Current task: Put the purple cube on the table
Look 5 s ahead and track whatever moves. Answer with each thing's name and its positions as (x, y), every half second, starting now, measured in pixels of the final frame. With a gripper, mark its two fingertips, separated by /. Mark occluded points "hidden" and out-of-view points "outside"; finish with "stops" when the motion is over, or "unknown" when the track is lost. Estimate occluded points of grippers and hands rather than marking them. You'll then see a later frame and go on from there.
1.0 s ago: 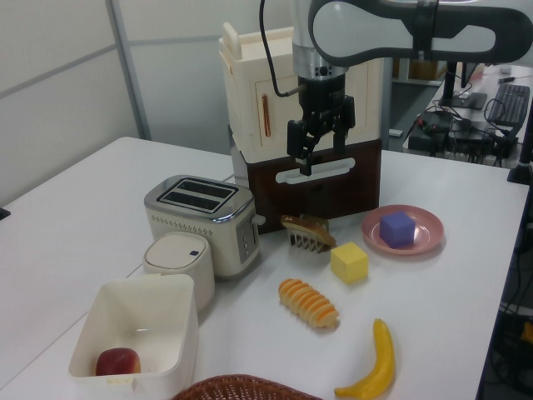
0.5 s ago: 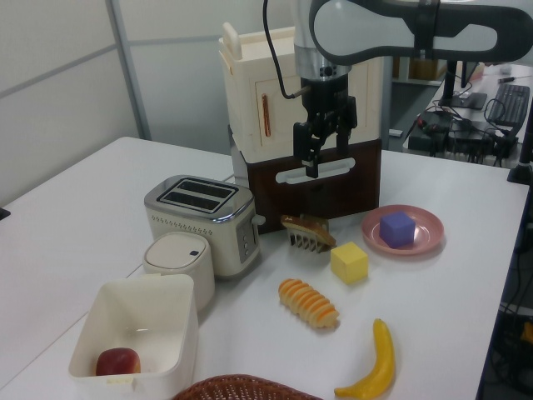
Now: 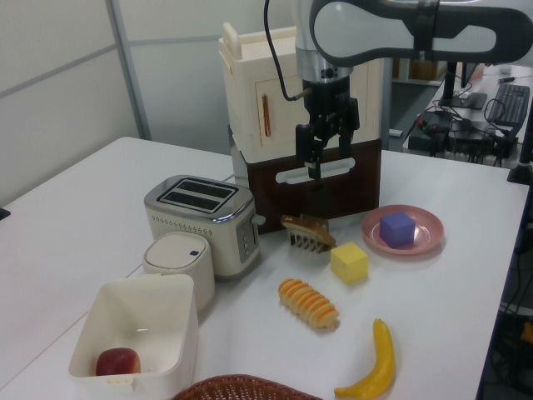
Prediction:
gripper: (344, 157)/(316, 177) (375, 156)/(344, 170) (408, 168)/(376, 180) (425, 192)/(394, 204) (421, 203)/(392, 219) (416, 207)/(388, 223) (410, 207)/(381, 223) (409, 202)/(380, 218) (411, 203)/(382, 219) (409, 217)/(382, 234) (405, 220)/(387, 232)

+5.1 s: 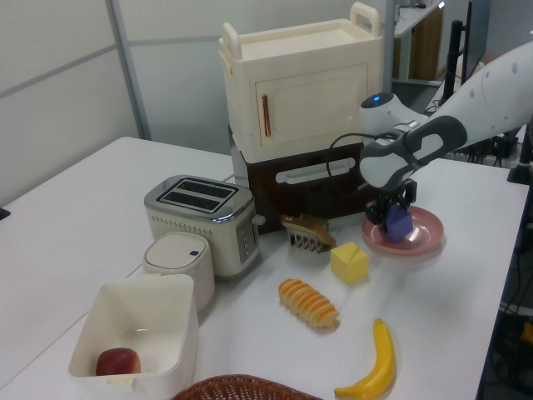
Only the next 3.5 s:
purple cube: (397, 224) (372, 205) (360, 228) (358, 257) (368, 284) (387, 287) (394, 288) (394, 288)
gripper: (404, 219)/(386, 230) (380, 192)/(361, 204) (365, 223)/(346, 237) (365, 245)/(347, 260) (370, 237)/(341, 261) (354, 201)/(322, 221) (346, 130)/(313, 145) (333, 145)/(302, 162)

